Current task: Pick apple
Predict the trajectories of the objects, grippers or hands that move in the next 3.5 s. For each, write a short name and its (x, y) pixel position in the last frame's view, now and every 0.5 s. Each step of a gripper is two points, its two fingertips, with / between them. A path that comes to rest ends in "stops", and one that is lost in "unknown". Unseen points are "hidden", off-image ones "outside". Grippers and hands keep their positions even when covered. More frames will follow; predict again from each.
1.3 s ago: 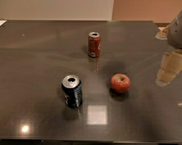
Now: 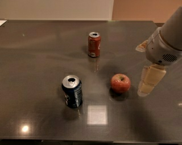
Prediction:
red apple: (121, 84) (121, 84) (121, 84) (121, 84) (120, 85) (121, 82) (123, 74) (123, 56)
robot gripper: (141, 95)/(136, 50) (135, 101)/(131, 56) (130, 106)/(126, 63) (125, 108)/(122, 71) (121, 98)/(118, 80) (121, 94)/(119, 77) (124, 86)/(121, 69) (125, 69)/(122, 51)

